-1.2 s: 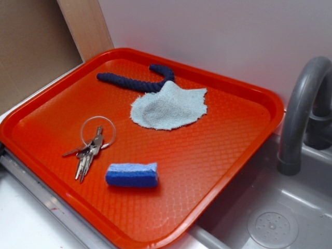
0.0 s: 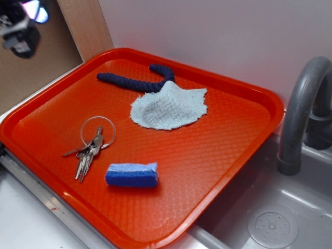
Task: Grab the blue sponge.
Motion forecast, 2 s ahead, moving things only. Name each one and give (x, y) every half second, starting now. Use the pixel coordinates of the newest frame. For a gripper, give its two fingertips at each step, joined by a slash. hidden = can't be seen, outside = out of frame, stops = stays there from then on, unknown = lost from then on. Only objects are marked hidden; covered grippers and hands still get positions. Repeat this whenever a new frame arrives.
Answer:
robot's right gripper: (49, 24)/(41, 50) (102, 74)/(81, 104) (133, 133)/(112, 164) (144, 167)/(122, 199) (134, 170)/(123, 195)

